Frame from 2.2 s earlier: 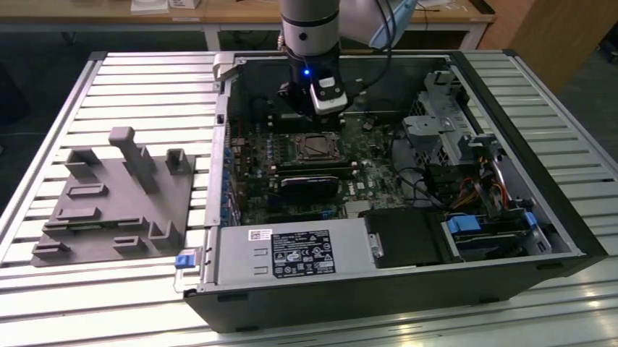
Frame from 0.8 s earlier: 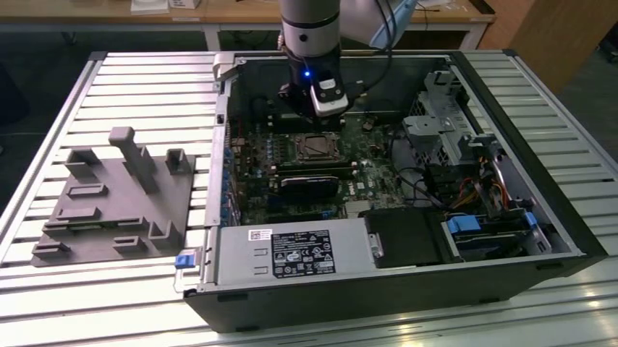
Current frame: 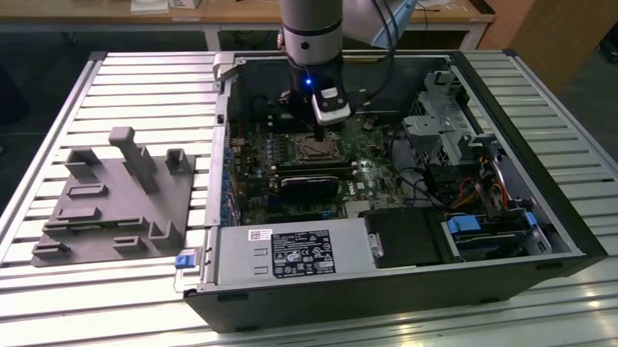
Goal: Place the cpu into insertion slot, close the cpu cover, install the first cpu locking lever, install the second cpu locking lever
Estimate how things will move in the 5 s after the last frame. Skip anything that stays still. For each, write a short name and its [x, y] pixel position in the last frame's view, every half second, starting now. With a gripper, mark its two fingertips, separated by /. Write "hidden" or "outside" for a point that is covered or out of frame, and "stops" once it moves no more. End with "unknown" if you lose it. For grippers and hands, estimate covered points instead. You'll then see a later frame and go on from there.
gripper: [321, 143]/[320, 143] [321, 147]/[321, 147] [322, 151]/[322, 151] [321, 154]/[321, 154] [320, 156]/[319, 156] [319, 156]/[318, 156] [319, 156]/[318, 156] [319, 159]/[318, 159] [317, 162]/[316, 162] [313, 164]/[313, 164] [311, 165]/[311, 165]

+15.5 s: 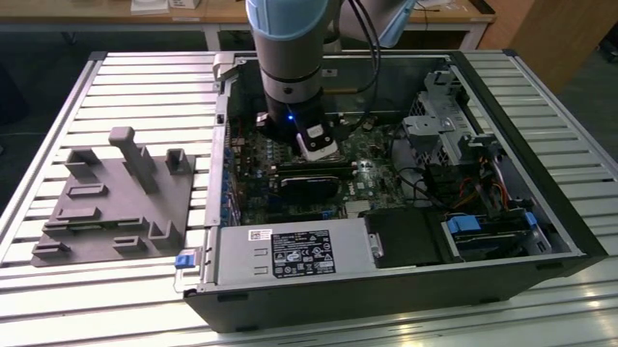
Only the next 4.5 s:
gripper: [299, 155]/[299, 155] [301, 154]/[301, 154] [305, 152]/[305, 152] [313, 151]/[313, 151] [317, 149]/[317, 149] [318, 148]/[317, 148] [318, 146]/[317, 146] [319, 145]/[319, 144] stops

